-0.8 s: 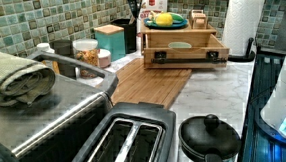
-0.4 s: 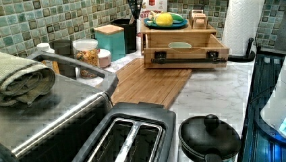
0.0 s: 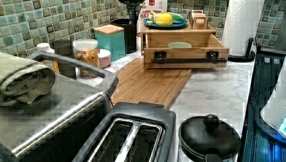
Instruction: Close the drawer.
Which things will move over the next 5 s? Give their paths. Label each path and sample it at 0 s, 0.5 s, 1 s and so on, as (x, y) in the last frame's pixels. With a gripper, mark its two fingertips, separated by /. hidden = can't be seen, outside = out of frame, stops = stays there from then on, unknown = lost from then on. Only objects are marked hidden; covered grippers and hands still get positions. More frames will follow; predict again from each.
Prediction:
black robot gripper: (134, 29)/(133, 26) (145, 43)/(145, 41) (157, 58)/(157, 55) (165, 64)/(166, 62) (173, 69)/(175, 67) (180, 73)/(181, 71) (183, 74)/(184, 72) (186, 75)/(187, 73) (185, 74)/(186, 72) (179, 70)/(180, 68) (182, 69)/(182, 67)

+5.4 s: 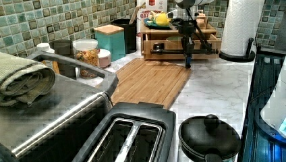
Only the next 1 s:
black robot gripper: (188, 68)/(188, 66) (186, 63)/(187, 61) (187, 60)/(188, 59)

